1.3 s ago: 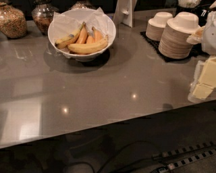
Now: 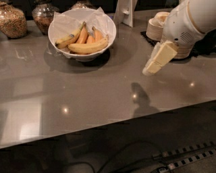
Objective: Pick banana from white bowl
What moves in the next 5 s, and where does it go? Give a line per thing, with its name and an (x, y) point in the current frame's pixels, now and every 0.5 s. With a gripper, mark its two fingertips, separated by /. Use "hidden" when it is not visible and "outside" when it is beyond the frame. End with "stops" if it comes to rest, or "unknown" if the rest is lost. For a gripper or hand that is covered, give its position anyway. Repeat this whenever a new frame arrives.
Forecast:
robot gripper: (146, 73)/(153, 22) (128, 62)/(132, 14) (111, 51)/(112, 6) (98, 43)/(97, 0) (91, 41)/(87, 5) (89, 39)/(85, 19) (89, 43)/(85, 28) (89, 48)/(85, 33) (89, 49)/(86, 35) (92, 51)/(88, 37) (91, 53)/(88, 39)

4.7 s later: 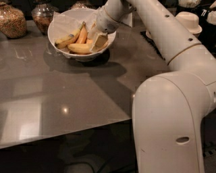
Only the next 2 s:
robot gripper: (92, 52)/(89, 38) (90, 53)/(88, 39) (89, 53)/(87, 40) (89, 53)/(86, 42) (89, 50)/(86, 40)

